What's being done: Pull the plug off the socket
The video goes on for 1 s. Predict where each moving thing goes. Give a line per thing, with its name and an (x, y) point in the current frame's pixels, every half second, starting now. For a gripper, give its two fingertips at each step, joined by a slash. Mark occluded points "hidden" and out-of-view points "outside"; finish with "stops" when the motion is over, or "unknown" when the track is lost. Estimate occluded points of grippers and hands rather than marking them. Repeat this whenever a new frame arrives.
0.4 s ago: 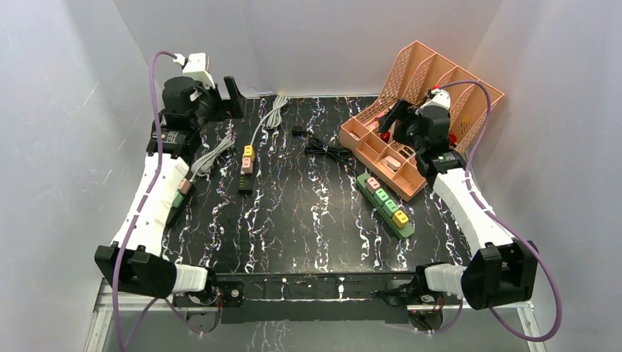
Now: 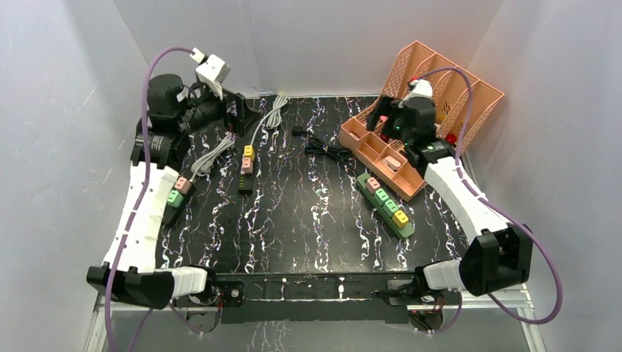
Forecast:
left gripper: (239, 135)/(259, 115) (203, 111)/(218, 99) (199, 135)/(208, 125)
right gripper: (368, 129)/(385, 136) (283, 151)/(297, 150) (249, 162)/(262, 164)

